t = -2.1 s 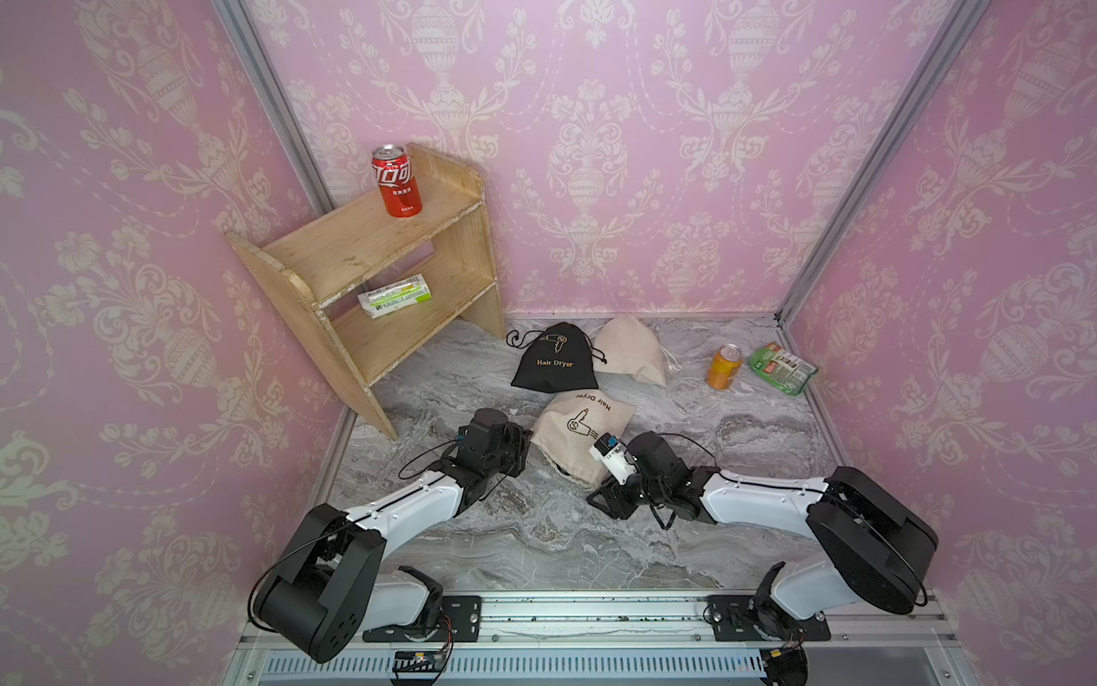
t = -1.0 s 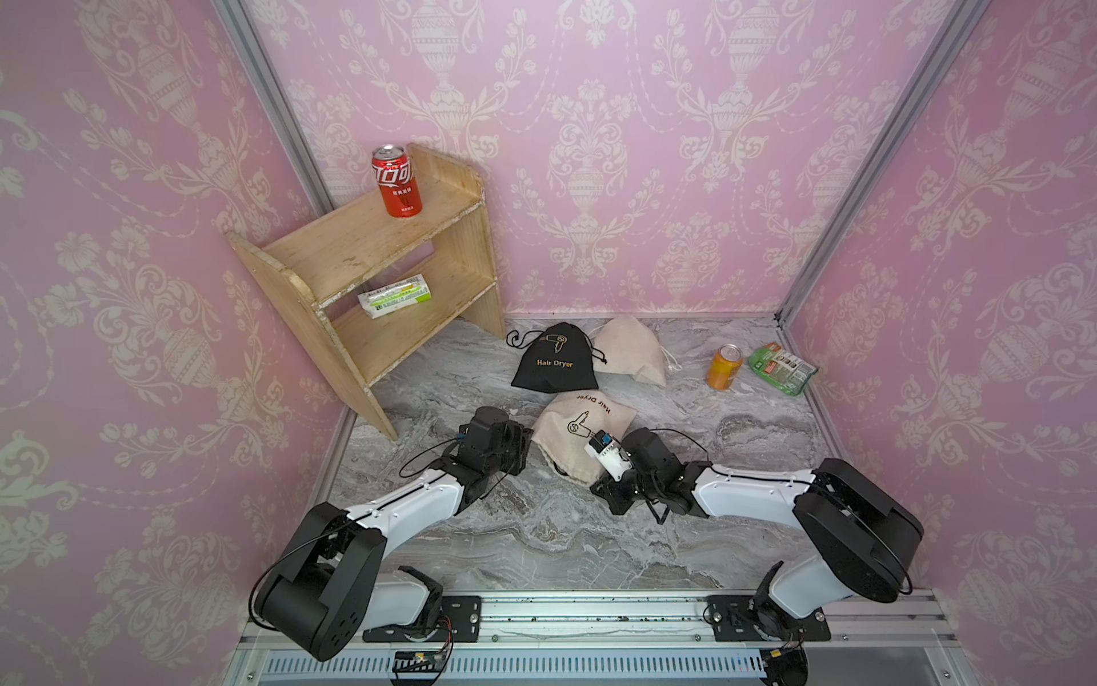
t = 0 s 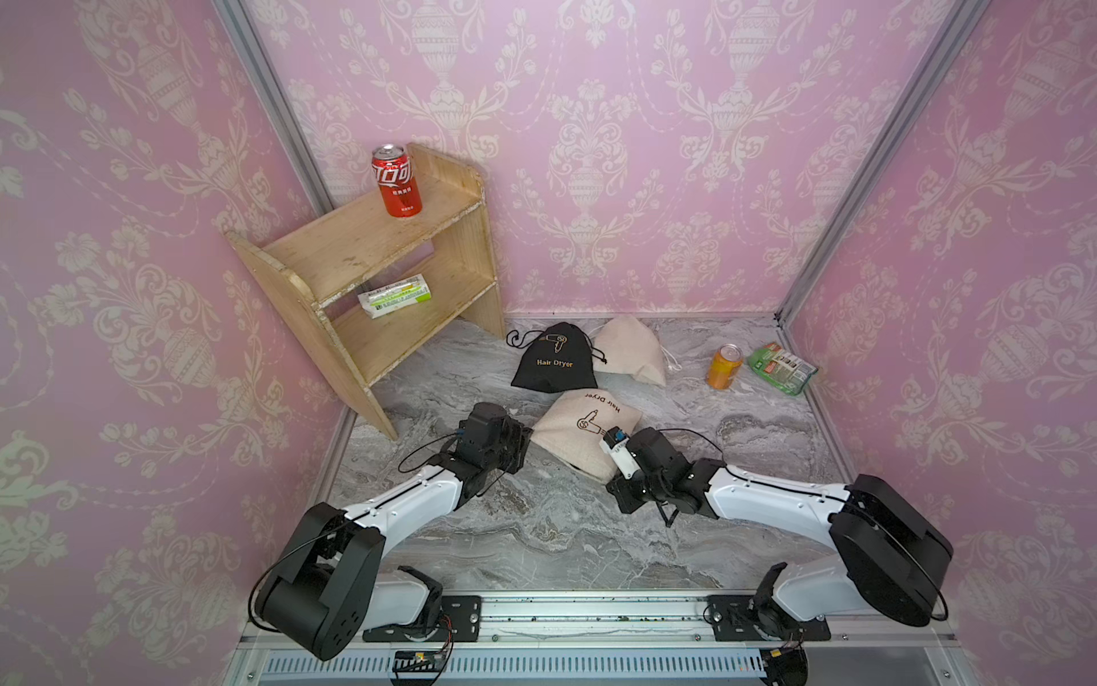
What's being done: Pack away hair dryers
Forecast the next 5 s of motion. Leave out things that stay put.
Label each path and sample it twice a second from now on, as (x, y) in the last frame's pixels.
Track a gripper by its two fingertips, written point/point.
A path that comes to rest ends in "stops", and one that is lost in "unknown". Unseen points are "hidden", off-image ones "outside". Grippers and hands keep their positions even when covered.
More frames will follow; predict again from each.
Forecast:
robot's left gripper: (530, 432)/(530, 430) (526, 435)/(527, 433) (524, 432)/(524, 431) (523, 433)/(524, 431) (525, 438)/(526, 436) (523, 444)/(524, 440) (520, 446)/(520, 446) (520, 457)/(528, 434) (543, 474)/(547, 450) (542, 465)/(542, 456) (540, 455)/(540, 455)
robot's right gripper: (608, 487)/(609, 486) (604, 495)/(611, 491) (606, 495)/(609, 492) (627, 479)/(628, 479) (654, 456)/(655, 456) (659, 454)/(660, 453) stops

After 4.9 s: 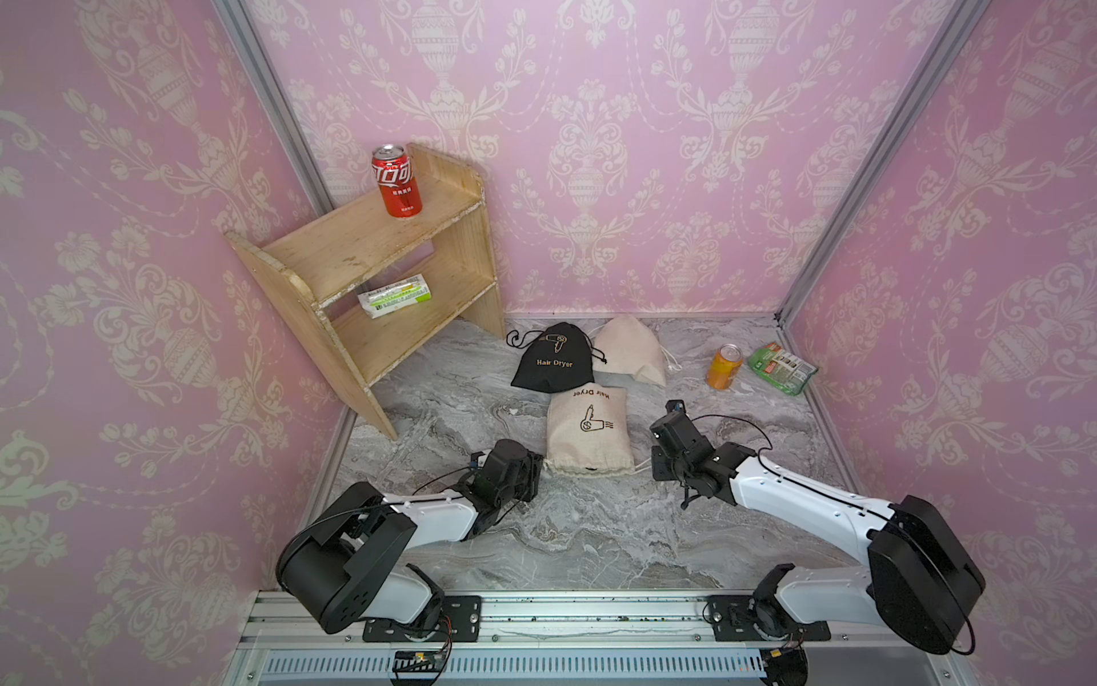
beige hair dryer drawstring bag: (588, 430) (586, 427) (584, 424) (584, 424) (584, 424) (585, 421) (588, 413) (590, 403) (600, 414) (604, 400) (609, 400)
robot's left gripper: (541, 457)/(541, 457) (522, 446)/(522, 446) (500, 450)/(500, 449) (505, 429)/(506, 428) (505, 443)/(506, 443) (485, 438)/(486, 438) (472, 425)/(473, 425) (475, 375)/(476, 375) (476, 349)/(477, 349) (480, 357)/(481, 357) (477, 360)/(478, 360)
robot's right gripper: (666, 454)/(666, 454) (666, 453)/(667, 453) (669, 452)/(670, 452) (672, 451)/(672, 451) (672, 448)/(673, 448) (678, 446)/(679, 446) (707, 436)/(708, 436) (715, 397)/(716, 397) (741, 361)/(742, 361) (750, 373)/(750, 373) (748, 376)/(749, 376)

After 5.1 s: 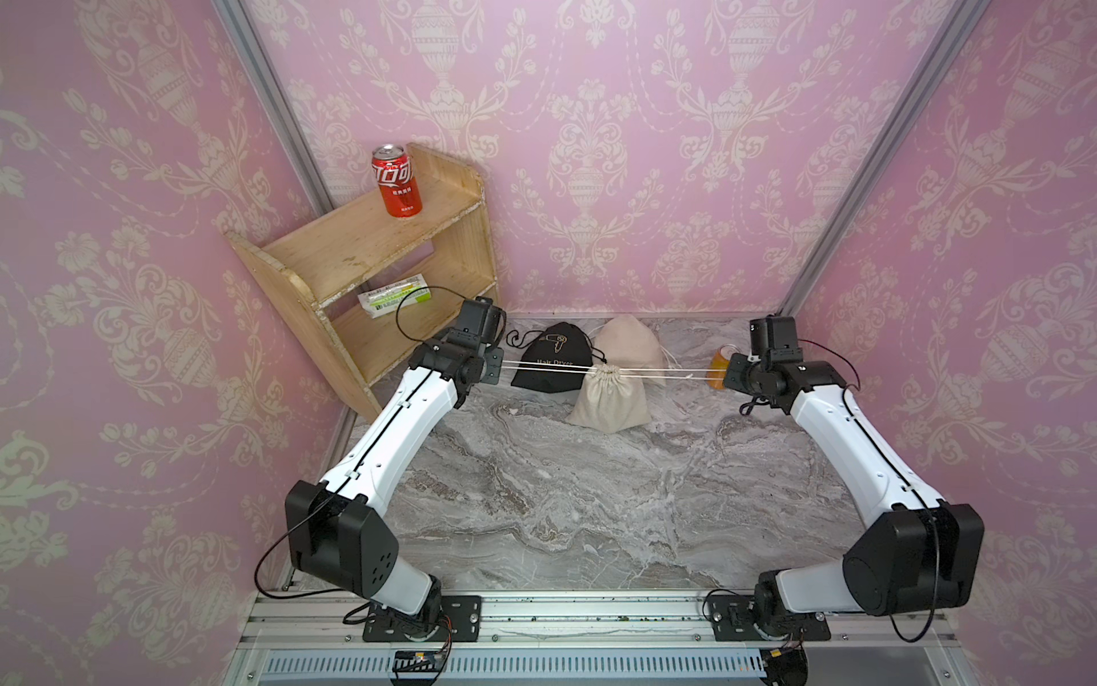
beige hair dryer drawstring bag: (610, 400) (609, 391) (603, 377) stops
robot's left gripper: (474, 359)/(474, 359) (476, 340)/(477, 340) (480, 305)/(481, 305) (479, 301)/(510, 302) (478, 277)/(525, 279) (462, 353)/(509, 357) (429, 405)/(477, 406) (421, 419)/(464, 417) (425, 413)/(466, 411) stops
robot's right gripper: (744, 375)/(745, 375) (737, 351)/(738, 351) (710, 304)/(711, 304) (663, 301)/(691, 305) (657, 274)/(700, 277) (691, 337)/(738, 338) (713, 405)/(762, 410) (720, 410)/(768, 417) (700, 415)/(743, 417) (701, 405)/(743, 407) (696, 408)/(737, 408)

